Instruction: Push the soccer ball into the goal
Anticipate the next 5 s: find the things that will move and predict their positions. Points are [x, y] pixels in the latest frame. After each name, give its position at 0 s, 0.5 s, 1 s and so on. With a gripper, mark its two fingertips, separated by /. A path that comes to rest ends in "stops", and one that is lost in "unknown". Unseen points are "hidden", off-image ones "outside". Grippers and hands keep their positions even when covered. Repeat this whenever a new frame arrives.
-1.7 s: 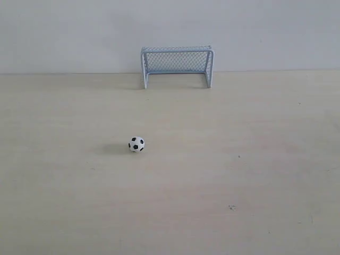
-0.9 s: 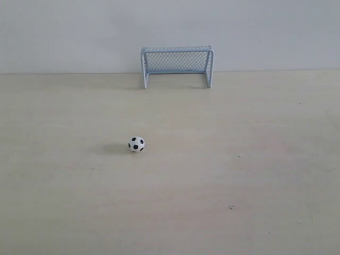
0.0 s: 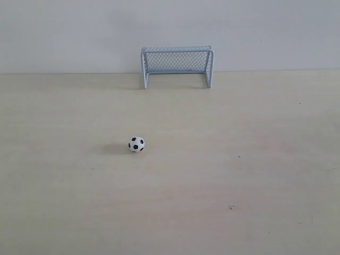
robot's right gripper: outside outside outside outside outside outside outside outside outside [253, 9]/[253, 9] [232, 33]/[232, 33]

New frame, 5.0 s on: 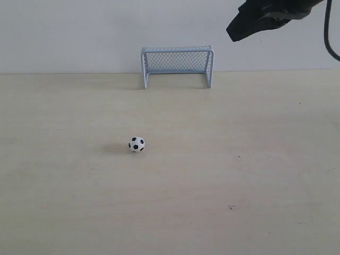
robot's right gripper: [232, 33]/[232, 33] [214, 64]/[214, 64] [156, 84]/[156, 84] [135, 104]/[135, 104] [132, 105]/[132, 105] [123, 122]/[123, 122] [122, 135]/[122, 135] [118, 146]/[118, 146] [118, 151]/[118, 151] [119, 164]/[119, 164] [130, 158]/[130, 158]

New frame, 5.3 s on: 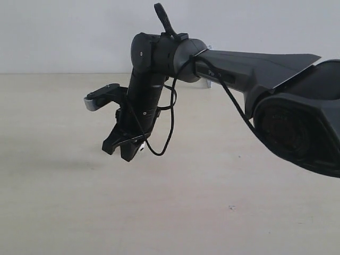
small black and white soccer ball: [137, 145] [137, 145] [137, 145] [137, 145] [168, 111] [197, 81] [186, 96] [170, 112] [148, 130] [121, 153] [83, 185]
robot's right gripper: [126, 159]/[126, 159] [126, 159]/[126, 159] [126, 153]/[126, 153] [128, 158]/[128, 158] [144, 140]/[144, 140] [140, 143]/[140, 143] [130, 129]/[130, 129] [120, 111]/[120, 111] [144, 126]/[144, 126] [158, 115]/[158, 115] [172, 111]/[172, 111]

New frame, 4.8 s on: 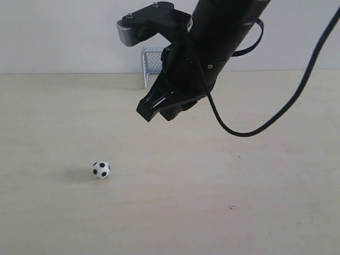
small black and white soccer ball: [101, 169] [56, 208] hidden hidden hidden hidden hidden hidden hidden hidden hidden
robot's right gripper: [165, 114]/[165, 114] [186, 101]/[186, 101] [214, 92]/[214, 92] [240, 106]/[240, 106] [285, 125]/[285, 125] [297, 160]/[297, 160] [295, 160]/[295, 160] [294, 171]/[294, 171] [294, 170]/[294, 170] outside outside

